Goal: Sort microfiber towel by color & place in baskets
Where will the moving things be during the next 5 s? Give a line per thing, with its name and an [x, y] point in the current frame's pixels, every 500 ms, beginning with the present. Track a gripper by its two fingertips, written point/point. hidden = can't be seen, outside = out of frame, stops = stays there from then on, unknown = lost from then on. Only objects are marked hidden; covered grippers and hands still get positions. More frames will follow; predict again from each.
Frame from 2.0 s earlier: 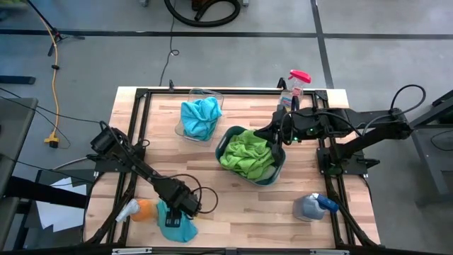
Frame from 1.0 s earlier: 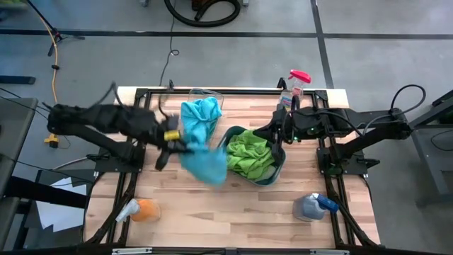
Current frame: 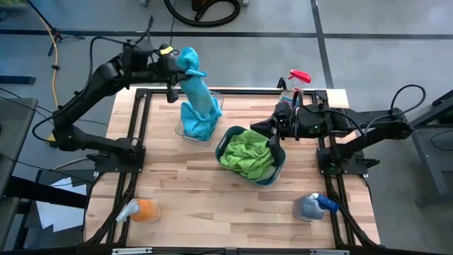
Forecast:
blue microfiber towel: [196, 84] [198, 90] [203, 105] [203, 114] [201, 119] [199, 117] stops
robot's left gripper: [192, 74]/[192, 74] [188, 74]/[188, 74] [199, 104]/[199, 104] [204, 126]/[204, 126] [203, 134]/[203, 134] [199, 129]/[202, 135] [191, 122]/[194, 130] [190, 107]/[193, 116] [170, 96]/[170, 106] [179, 109]/[177, 115] [179, 129]/[179, 129]
robot's right gripper: [251, 127]/[251, 127] [252, 125]/[252, 125] [252, 124]/[252, 124] [252, 124]/[252, 124] [252, 124]/[252, 124] [252, 124]/[252, 124] [252, 124]/[252, 124] [249, 112]/[249, 112] [221, 110]/[221, 110] [238, 110]/[238, 110] [249, 114]/[249, 114]

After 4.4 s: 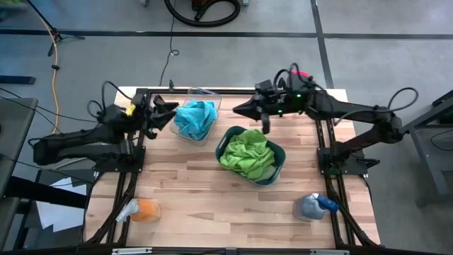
robot's left gripper: [178, 104]/[176, 112] [180, 128]/[179, 128] [176, 129]/[176, 129] [180, 131]/[180, 131] [181, 133]/[181, 133] [181, 133]/[181, 133] [181, 133]/[181, 133] [181, 133]/[181, 133] [181, 133]/[181, 133] [179, 139]/[179, 139] [179, 147]/[179, 147]
robot's right gripper: [233, 110]/[233, 110] [248, 114]/[248, 114] [254, 121]/[254, 121] [270, 137]/[270, 137] [282, 139]/[282, 139] [289, 149]/[289, 149] [285, 152]/[285, 152] [281, 148]/[281, 148] stops

